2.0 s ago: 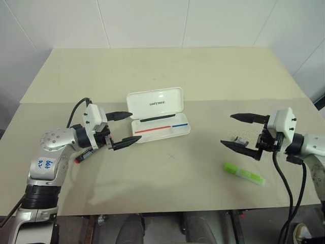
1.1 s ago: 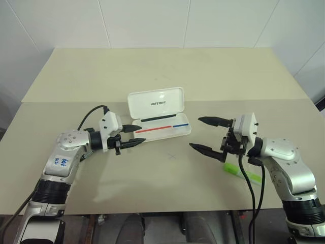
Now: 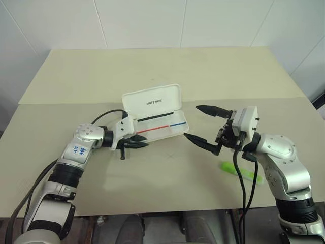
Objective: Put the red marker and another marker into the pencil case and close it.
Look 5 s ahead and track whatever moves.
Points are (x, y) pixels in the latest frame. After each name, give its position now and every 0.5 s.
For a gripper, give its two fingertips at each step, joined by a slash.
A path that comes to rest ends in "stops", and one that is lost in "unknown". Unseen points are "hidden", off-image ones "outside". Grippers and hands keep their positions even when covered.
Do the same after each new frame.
white pencil case: (155, 113) (165, 123) (174, 134) (176, 136) (175, 136) (173, 136) (173, 136) (173, 136) (170, 136) (167, 136) (170, 137)
black marker with red cap: hidden hidden hidden hidden (92, 150) (90, 151) (89, 151) (89, 151) (88, 153) (96, 153) (120, 148)
green highlighter: (242, 173) (246, 175) (244, 175) (244, 174) (243, 174) (242, 173) (241, 173) (241, 173) (238, 172) (234, 172) (239, 174)
left gripper: (147, 139)/(149, 144) (152, 146)/(153, 150) (158, 156)/(159, 160) (159, 159)/(160, 165) (144, 154)/(147, 168) (104, 142)/(115, 164) (64, 143)/(80, 162) (82, 144)/(96, 159) (91, 148)/(100, 157) (101, 149)/(104, 154) (126, 144)/(127, 150)
right gripper: (196, 107)/(183, 133) (207, 116)/(197, 143) (221, 131)/(212, 157) (220, 129)/(211, 155) (210, 125)/(202, 151) (199, 120)/(192, 146) (193, 119)/(187, 146) (191, 116)/(184, 144) (194, 113)/(186, 142) (197, 114)/(188, 142) (202, 117)/(193, 145)

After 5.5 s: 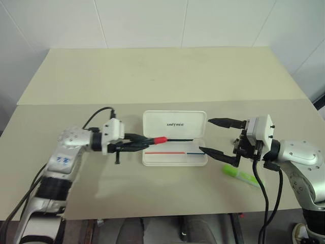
white pencil case: (174, 138) (174, 138) (174, 138) (174, 138) (174, 138) (171, 137) (171, 137) (169, 137) stops
black marker with red cap: (144, 142) (162, 146) (168, 144) (168, 146) (169, 146) (166, 145) (166, 145) (165, 145) stops
green highlighter: (243, 176) (243, 176) (243, 176) (243, 176) (243, 176) (240, 173) (240, 173) (238, 171) (224, 142) (196, 148) (167, 155)
small purple eraser: (240, 142) (240, 142) (240, 142) (240, 142) (240, 142) (236, 140) (236, 140) (234, 139) hidden hidden (233, 138)
left gripper: (150, 139)/(149, 146) (166, 143)/(166, 150) (172, 139)/(172, 149) (176, 135)/(176, 157) (159, 127)/(162, 155) (149, 142)/(151, 170) (146, 143)/(146, 172) (143, 140)/(144, 169) (137, 143)/(137, 172) (132, 145)/(132, 173) (127, 147)/(128, 175)
right gripper: (208, 120)/(199, 147) (212, 120)/(200, 146) (211, 117)/(199, 145) (208, 115)/(196, 142) (229, 125)/(215, 148) (241, 151)/(231, 174) (235, 157)/(227, 176) (234, 165)/(230, 173) (219, 135)/(215, 146) (190, 142)/(188, 153) (162, 149)/(161, 160)

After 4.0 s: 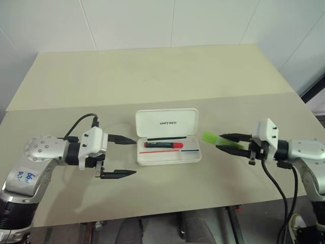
green highlighter: (224, 142) (196, 148) (167, 155) (155, 158) stops
small purple eraser: hidden hidden (233, 138) (233, 138) (233, 138) hidden (230, 136) (227, 135) (218, 133) (193, 146) (192, 153)
left gripper: (137, 143)/(137, 172) (132, 145)/(132, 173) (127, 147)/(128, 175) (125, 147)/(127, 175) (127, 146)/(128, 174) (135, 142)/(136, 170) (150, 134)/(151, 164) (153, 132)/(156, 160) (150, 131)/(152, 160) (142, 135)/(145, 162) (141, 136)/(144, 163)
right gripper: (219, 135)/(215, 146) (190, 142)/(188, 153) (162, 149)/(161, 160) (147, 150)/(149, 164) (149, 144)/(154, 166) (172, 137)/(174, 162) (215, 130)/(209, 149) (227, 128)/(220, 141) (217, 130)/(214, 135) (192, 143)/(190, 150) (191, 145)/(189, 158)

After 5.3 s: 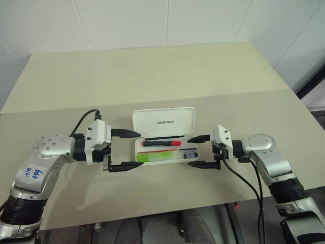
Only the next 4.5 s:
white pencil case: (166, 136) (168, 136) (166, 136) (168, 136) (168, 141) (169, 151) (171, 155) stops
black marker with red cap: (161, 143) (163, 144) (161, 143) (163, 143) (163, 146) (163, 153) hidden hidden hidden hidden
green highlighter: (156, 156) (157, 157) (156, 156) (158, 156) (158, 160) (159, 166) (160, 165) hidden hidden hidden
left gripper: (141, 135)/(144, 163) (125, 132)/(131, 159) (119, 135)/(120, 139) (129, 127)/(130, 130) (141, 125)/(141, 127) (151, 135)/(151, 137) (160, 149)/(159, 151) (157, 140)/(157, 143) (155, 131)/(155, 135) (145, 125)/(146, 134)
right gripper: (187, 141)/(187, 163) (207, 120)/(201, 148) (208, 129)/(205, 158) (206, 124)/(201, 153) (204, 121)/(198, 150) (204, 120)/(197, 148) (204, 119)/(197, 147) (206, 124)/(199, 151) (208, 128)/(201, 155) (209, 131)/(203, 157)

